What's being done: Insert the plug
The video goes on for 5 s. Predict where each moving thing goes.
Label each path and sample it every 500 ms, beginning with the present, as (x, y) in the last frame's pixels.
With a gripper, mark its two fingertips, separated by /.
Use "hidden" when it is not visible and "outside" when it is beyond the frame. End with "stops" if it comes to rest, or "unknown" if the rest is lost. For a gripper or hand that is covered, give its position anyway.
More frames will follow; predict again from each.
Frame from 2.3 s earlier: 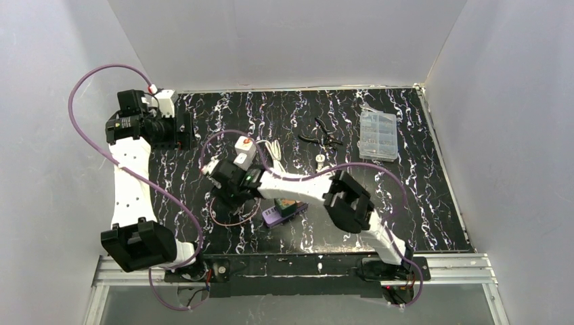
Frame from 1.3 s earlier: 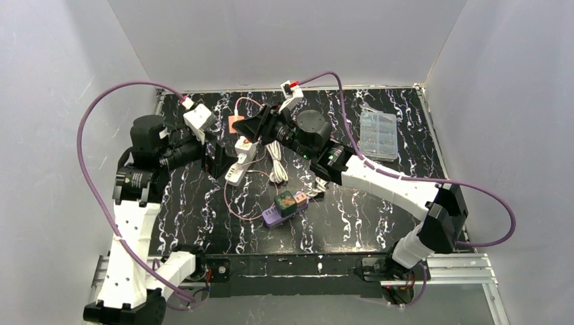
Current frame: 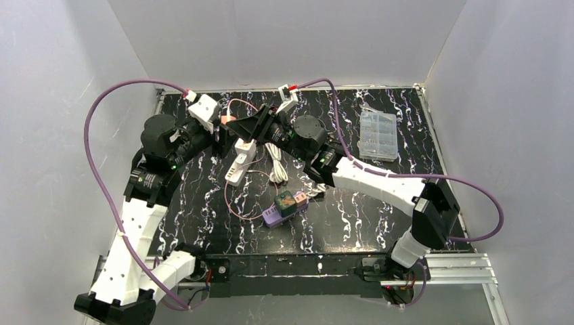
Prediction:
pink plug: (228, 121) (228, 121) (231, 137) (240, 163) (248, 189) (251, 190) (260, 192) (273, 203) (289, 223) (308, 256) (318, 249)
thin pink cable: (248, 171) (248, 171) (250, 177) (252, 190) (260, 199) (261, 200) (261, 199) (263, 199) (269, 205) (280, 220) (283, 221)
left gripper: (225, 153)/(233, 128) (226, 138)/(233, 124) (232, 144)/(231, 135) (237, 168)/(237, 156) (241, 194)/(247, 180) (244, 195)/(252, 181) (243, 188)/(251, 172) (238, 184)/(246, 163) (238, 182)/(243, 152) (243, 183)/(242, 140) (254, 192)/(254, 147)
right gripper: (227, 123)/(235, 132) (227, 124)/(236, 133) (255, 139)/(258, 148) (272, 148)/(272, 156) (266, 164)/(267, 172) (258, 178)/(261, 185) (263, 189)/(266, 196) (278, 200)/(279, 207) (294, 219)/(295, 228) (311, 250)/(314, 260) (319, 243)/(323, 254)

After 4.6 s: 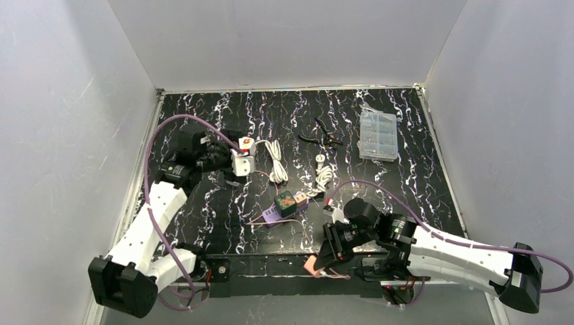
pink plug: (313, 265) (319, 241) (322, 210) (316, 215) (310, 223) hidden hidden hidden hidden hidden hidden
left gripper: (245, 183)/(242, 136) (257, 196)/(259, 152) (270, 209)/(274, 172) (272, 203)/(276, 175) (272, 195)/(277, 177) (273, 195)/(279, 181) (273, 199)/(281, 186) (274, 200)/(283, 188) (274, 200)/(285, 190) stops
right gripper: (316, 259)/(319, 268) (320, 235)/(323, 246) (322, 203)/(324, 216) (316, 209)/(319, 222) (309, 216)/(313, 229) (304, 218)/(309, 230) (300, 217)/(306, 228) stops

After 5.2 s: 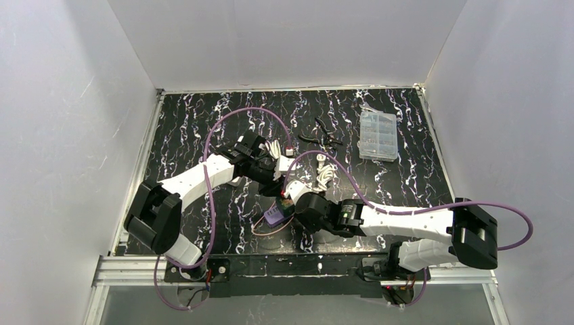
purple power strip with green cube: (285, 209) (285, 209) (285, 209) (285, 209) (285, 209) (285, 209) (284, 208) (281, 205) (279, 203) stops
thin pink cable: (273, 224) (273, 224) (273, 224) (273, 224) (273, 224) (273, 225) (271, 225) (269, 221) (267, 217) (265, 212) (264, 212)

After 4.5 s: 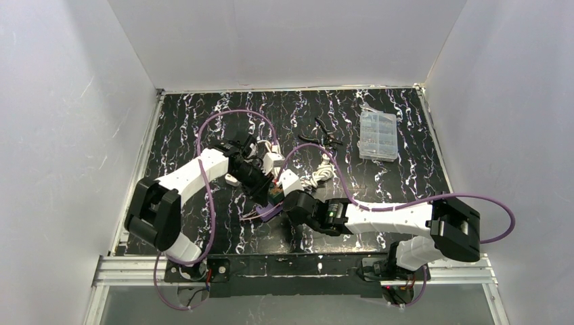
pink plug: hidden hidden hidden hidden hidden (314, 192) (316, 190) (318, 187) (323, 181) (331, 173) (321, 185)
thin pink cable: (265, 212) (264, 212) (264, 212) (265, 210) (275, 206) (286, 202) (287, 201) (288, 201) (304, 175) (329, 135) (329, 138)
left gripper: (267, 201)/(278, 191) (271, 199)/(280, 190) (273, 196)/(280, 189) (265, 194)/(271, 187) (253, 204)/(259, 197) (247, 215)/(254, 209) (246, 212)/(252, 206) (244, 209)/(250, 205) (265, 177)/(271, 173) (299, 127)/(305, 125) (295, 141)/(301, 137)
right gripper: (285, 211)/(291, 222) (285, 211)/(291, 222) (286, 211)/(292, 222) (290, 211)/(296, 221) (304, 199)/(307, 210) (317, 186)/(315, 198) (319, 184)/(316, 196) (321, 183)/(317, 194) (327, 178)/(322, 188) (336, 171)/(330, 180) (326, 182)/(321, 192)

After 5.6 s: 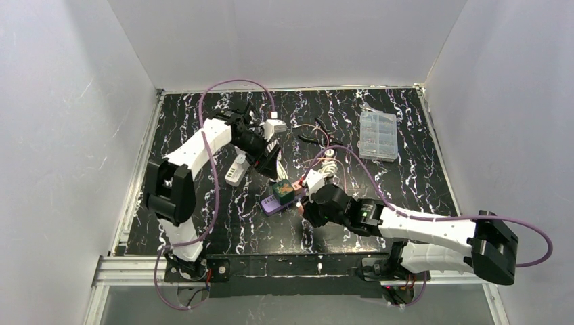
left gripper: (272, 179)/(278, 172) (276, 188)/(283, 180) (279, 193)/(288, 185) stops

